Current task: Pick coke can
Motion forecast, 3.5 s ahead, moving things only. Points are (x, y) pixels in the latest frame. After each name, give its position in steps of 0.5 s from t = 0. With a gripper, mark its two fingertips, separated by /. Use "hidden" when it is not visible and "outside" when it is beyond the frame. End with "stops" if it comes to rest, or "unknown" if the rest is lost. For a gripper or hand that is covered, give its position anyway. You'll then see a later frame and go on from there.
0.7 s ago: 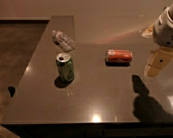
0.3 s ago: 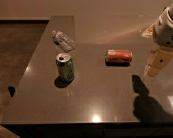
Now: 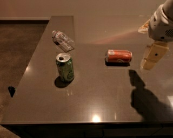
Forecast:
red coke can: (119, 56) (119, 56) (119, 56) (119, 56) (119, 56) (119, 52) (119, 48) (119, 46)
robot gripper: (143, 72)/(138, 31) (137, 67)/(130, 31) (132, 66)/(125, 35) (128, 68)/(122, 41) (125, 71)/(119, 48) (124, 64)/(119, 44) (123, 58)/(120, 40) (123, 54)/(120, 37)

